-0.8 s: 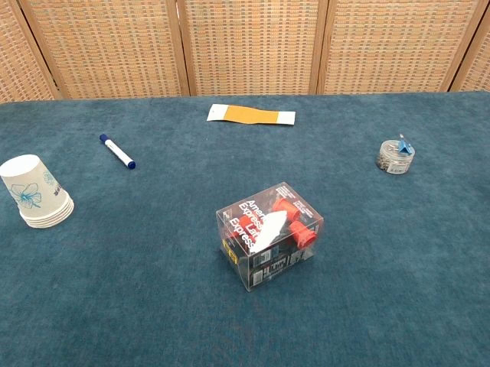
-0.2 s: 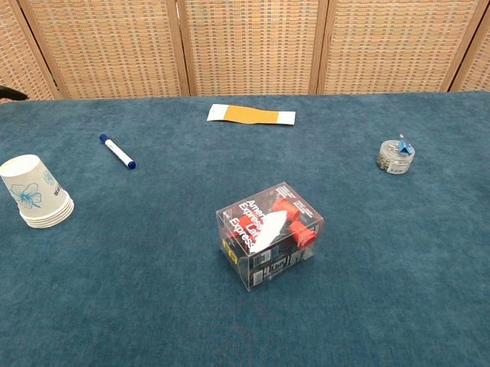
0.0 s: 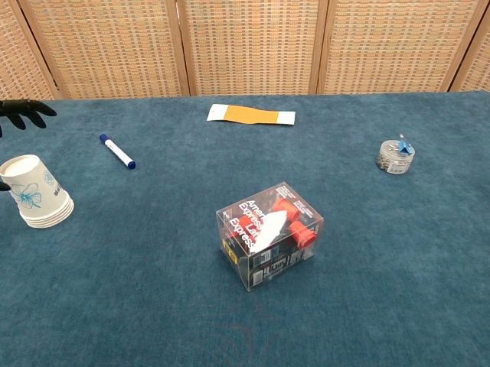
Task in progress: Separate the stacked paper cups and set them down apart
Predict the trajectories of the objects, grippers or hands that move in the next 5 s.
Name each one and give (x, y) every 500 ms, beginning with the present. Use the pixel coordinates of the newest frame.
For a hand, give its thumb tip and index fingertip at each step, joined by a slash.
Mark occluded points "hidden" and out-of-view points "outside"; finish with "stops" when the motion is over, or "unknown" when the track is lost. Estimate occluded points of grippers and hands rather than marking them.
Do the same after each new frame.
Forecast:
white paper cup with blue flowers: (36, 189) (40, 185) (40, 161) (117, 84) (279, 97) (311, 94) (322, 96) (322, 97) (323, 98) (325, 98) (316, 93)
paper cup stack with green flowers: (40, 196) (44, 192) (46, 168) (131, 89) (295, 99) (326, 96) (338, 97) (338, 97) (338, 98) (339, 98) (349, 91)
left hand: (10, 187)/(56, 114) (32, 194)/(56, 156) (36, 170)/(46, 138) (108, 80)/(115, 58) (274, 85)/(271, 73) (308, 81)/(303, 72) (318, 83)/(313, 75) (318, 87)/(313, 78) (318, 91)/(313, 81) (320, 92)/(315, 82) (309, 87)/(303, 77)
right hand: outside outside outside outside (459, 91)/(416, 15) (413, 98)/(371, 41) (373, 92)/(339, 44) (369, 88)/(336, 58) (367, 89)/(348, 69) (369, 89)/(357, 76) (378, 84)/(368, 71)

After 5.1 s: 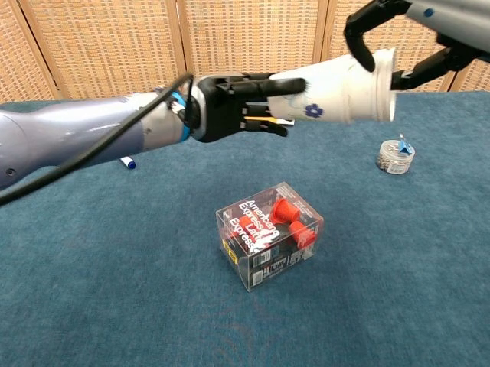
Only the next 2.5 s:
white paper cup with blue flowers: (312, 92) (214, 77) (111, 125) (59, 166) (66, 179) (65, 180)
paper cup stack with green flowers: (351, 89) (417, 93) (434, 128) (430, 162) (423, 196) (428, 209)
left hand: (305, 85)/(299, 76) (205, 71)/(201, 57) (104, 128)/(110, 105) (43, 168)/(65, 118) (29, 154)/(59, 74) outside
right hand: (381, 82)/(371, 70) (462, 76)/(450, 65) (466, 110)/(430, 104) (451, 135)/(392, 136) (433, 119)/(351, 85) outside

